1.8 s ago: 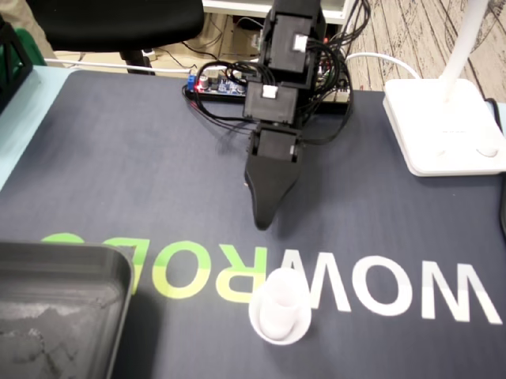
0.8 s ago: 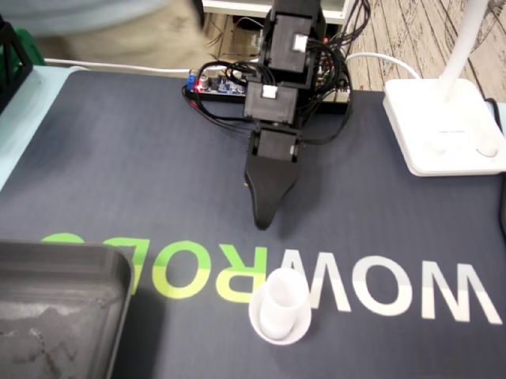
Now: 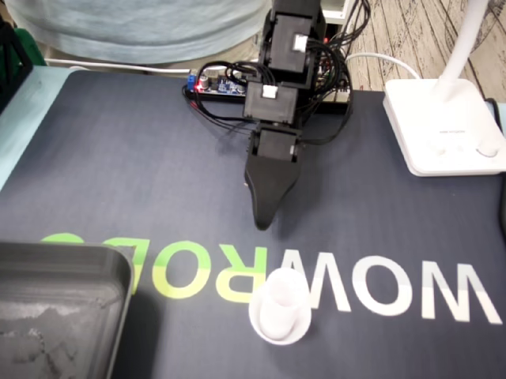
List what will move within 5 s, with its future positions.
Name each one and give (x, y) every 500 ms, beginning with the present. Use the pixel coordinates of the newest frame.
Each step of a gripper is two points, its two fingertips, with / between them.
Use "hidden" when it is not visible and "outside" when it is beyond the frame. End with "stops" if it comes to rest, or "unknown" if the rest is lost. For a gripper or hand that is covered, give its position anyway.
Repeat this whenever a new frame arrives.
black robot gripper: (261, 227)/(263, 229) (261, 227)/(263, 229) (261, 227)/(263, 229) (262, 229)/(265, 230) (261, 231)/(276, 230) (249, 217)/(312, 211) (242, 248)/(332, 247) (244, 299)/(330, 301) (251, 328)/(328, 331) (256, 336)/(317, 340) (262, 343)/(305, 348)

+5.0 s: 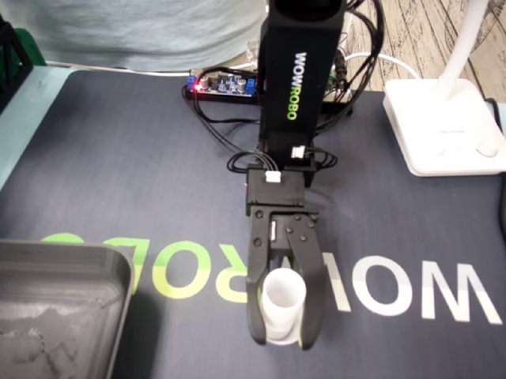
white plastic tube: (282, 303) (281, 299) (284, 294) (144, 316) (5, 338) hidden hidden hidden (170, 292) (304, 240) (307, 277)
black robot gripper: (262, 343)/(305, 348) (263, 342)/(302, 346) (266, 339)/(306, 342) (133, 343)/(153, 357) (0, 347)/(0, 371) outside outside outside (94, 305)/(111, 318) (283, 292)/(331, 296) (285, 327)/(326, 331)

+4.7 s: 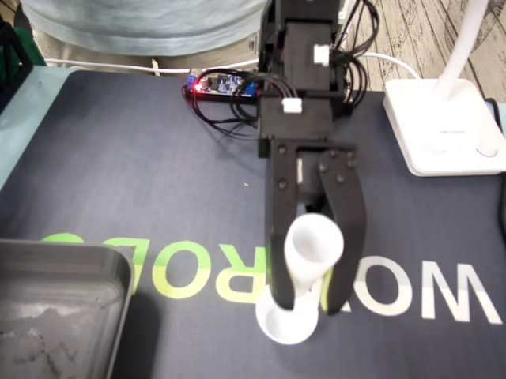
white plastic tube: (310, 255) (305, 291) (300, 306) (295, 305) stops
black robot gripper: (287, 308)/(331, 313) (283, 340)/(322, 342) (280, 355)/(319, 357) (286, 323)/(357, 327) (285, 261)/(375, 252) (258, 232)/(285, 232) (259, 229)/(264, 231) (260, 228)/(262, 229) stops

